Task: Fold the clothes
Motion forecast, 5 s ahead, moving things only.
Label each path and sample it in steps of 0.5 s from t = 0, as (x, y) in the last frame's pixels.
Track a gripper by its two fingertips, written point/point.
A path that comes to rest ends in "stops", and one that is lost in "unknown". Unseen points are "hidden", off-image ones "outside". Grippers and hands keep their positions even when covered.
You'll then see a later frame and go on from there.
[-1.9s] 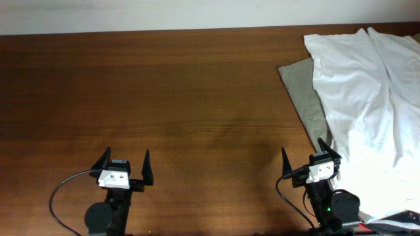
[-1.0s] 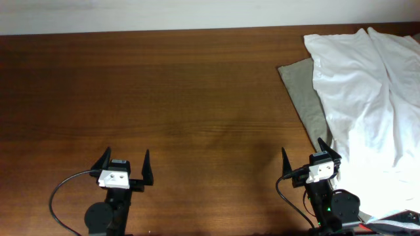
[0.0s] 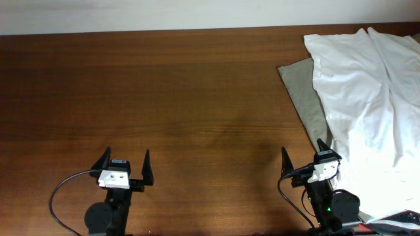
white t-shirt: (374, 119) (374, 119) (374, 119) (374, 119) (359, 119) (322, 119) (305, 122) (299, 117) (213, 110) (213, 110) (205, 113)
robot's left gripper: (110, 148)/(146, 151) (108, 141)/(146, 145) (111, 127)/(146, 129) (113, 129)/(148, 131) (113, 129)/(148, 131) (114, 128)/(148, 130) (151, 134)/(178, 139) (196, 121)/(196, 121) (145, 145)/(168, 132) (180, 166)/(195, 150) (119, 161)/(119, 161)
robot's right gripper: (284, 148)/(317, 140) (289, 142)/(322, 138) (308, 140)/(341, 151) (325, 173)/(343, 184) (337, 168)/(338, 168) (207, 142)/(207, 141) (278, 124)/(310, 127) (286, 128)/(318, 133) (286, 130)/(318, 134) (286, 131)/(318, 136) (278, 133)/(307, 138)

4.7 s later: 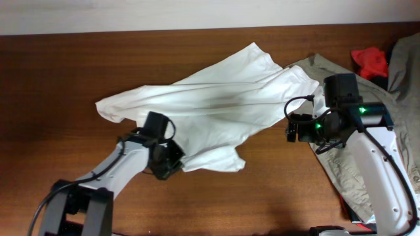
white t-shirt: (213, 110) (200, 114) (194, 121) (199, 127) (199, 127) (199, 127) (199, 128) (199, 130) (199, 120) (199, 120) (190, 124)
robot's left gripper: (185, 164)/(185, 164) (119, 162)/(119, 162) (116, 181)/(129, 163) (144, 200)/(162, 176) (145, 187)/(146, 185) (145, 194)/(147, 191) (147, 190)/(147, 190) (115, 175)/(115, 175) (114, 137)/(116, 134) (102, 160)/(122, 141) (113, 159)/(113, 159)
robot's right gripper: (286, 132)/(319, 137) (268, 142)/(289, 148) (299, 148)/(300, 148) (306, 146)/(306, 146) (306, 147)/(306, 147) (306, 147)/(306, 147) (307, 149)/(307, 149) (323, 144)/(323, 144) (289, 102)/(290, 102) (280, 122)/(290, 123) (281, 129)/(290, 130)

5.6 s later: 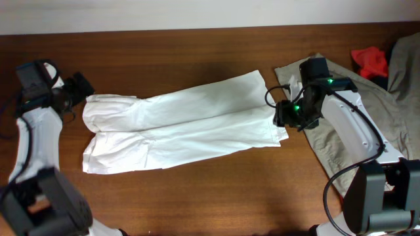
white t-shirt: (185, 125) (185, 124) (185, 124) (185, 124) (186, 125) (189, 124) (197, 126) (200, 136) (201, 141) (202, 141) (205, 138)
robot's left gripper: (61, 101)/(87, 84) (90, 96)/(101, 87) (88, 96)/(93, 92) (99, 86)/(99, 86) (117, 104)/(117, 104) (118, 102)/(118, 102) (112, 100)/(112, 100) (116, 142)/(116, 142) (111, 153)/(111, 153) stops
robot's right gripper: (274, 122)/(291, 123) (275, 127)/(292, 128) (275, 128)/(292, 130) (275, 125)/(291, 126) (273, 100)/(287, 99) (245, 74)/(260, 70) (275, 76)/(275, 76) (294, 98)/(296, 98) (307, 121)/(312, 121) (292, 141)/(302, 142) (297, 133)/(297, 133)

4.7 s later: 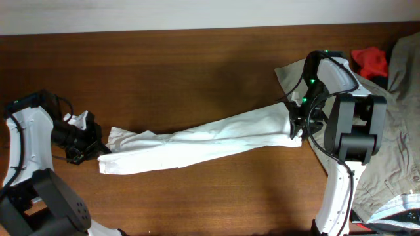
white t-shirt: (202, 141) (206, 137) (211, 136) (213, 139) (195, 140) (165, 138) (156, 136) stops
robot's left gripper: (111, 154)/(111, 154) (115, 134)/(115, 134) (119, 144)/(119, 144) (120, 170)/(137, 156) (129, 151)/(129, 151) (61, 126)/(88, 107) (96, 126)/(124, 111) (106, 122)/(110, 120) (139, 104)/(139, 104) (144, 112)/(161, 113) (73, 134)/(87, 125)
robot's right gripper: (292, 139)/(301, 140) (304, 76)/(304, 76) (309, 109)/(309, 109) (313, 116)/(322, 116) (311, 117)/(319, 117) (281, 116)/(289, 115) (282, 117)/(290, 117) stops

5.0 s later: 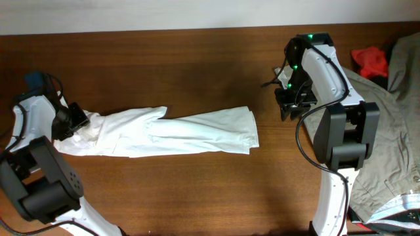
white t-shirt: (156, 134) (144, 134) (144, 134) (144, 134) (144, 134) (145, 134) (145, 135) (147, 135) (159, 134) (162, 133) (165, 132)
robot's left gripper: (73, 134)/(87, 125) (51, 134)/(58, 128) (105, 93)/(127, 84) (136, 108)/(150, 109) (139, 113)/(155, 113) (142, 119)/(142, 119) (147, 132)/(166, 132) (78, 122)/(104, 111) (64, 129)/(89, 114) stops
robot's right gripper: (283, 120)/(291, 119) (283, 120)/(291, 120) (282, 120)/(290, 120) (282, 120)/(290, 120) (282, 120)/(290, 120) (282, 120)/(290, 120) (282, 120)/(290, 120) (247, 129)/(259, 126) (230, 134)/(230, 134) (218, 115)/(220, 114) (179, 135)/(193, 124)

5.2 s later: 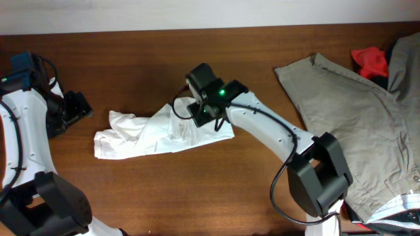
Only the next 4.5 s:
white t-shirt: (165, 132) (162, 134) (164, 136) (140, 133) (140, 133) (163, 136) (164, 137) (164, 138) (164, 139) (163, 145)
robot's left gripper: (66, 130)/(91, 115) (65, 132)/(94, 113) (100, 142)/(124, 127) (97, 125)/(97, 125) (169, 110)/(170, 110) (177, 129)/(188, 131) (157, 116)/(167, 116) (152, 136)/(170, 138) (115, 119)/(139, 112) (128, 148)/(147, 141)
robot's right gripper: (193, 117)/(208, 110) (174, 144)/(188, 134) (207, 119)/(228, 107) (222, 114)/(245, 104) (236, 113)/(260, 105) (242, 115)/(267, 107) (262, 111)/(288, 106) (262, 111)/(288, 106) (191, 149)/(212, 140) (197, 158)/(198, 158)

